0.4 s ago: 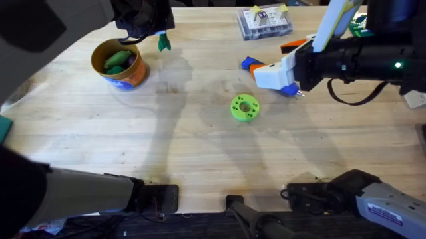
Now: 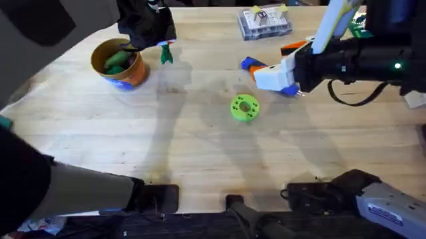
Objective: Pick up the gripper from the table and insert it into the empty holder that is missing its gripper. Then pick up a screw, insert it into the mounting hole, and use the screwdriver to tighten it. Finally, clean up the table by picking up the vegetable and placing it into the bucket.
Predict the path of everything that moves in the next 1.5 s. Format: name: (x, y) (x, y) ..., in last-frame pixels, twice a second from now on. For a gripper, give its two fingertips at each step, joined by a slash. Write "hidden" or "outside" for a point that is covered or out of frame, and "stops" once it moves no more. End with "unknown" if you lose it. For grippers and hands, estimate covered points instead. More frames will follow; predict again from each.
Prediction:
green leafy toy vegetable: (166, 52) (110, 57) (104, 64) (110, 63)
left gripper: (161, 44)/(170, 43) (102, 49)/(111, 46) (96, 59)/(106, 55) (94, 62)/(120, 52)

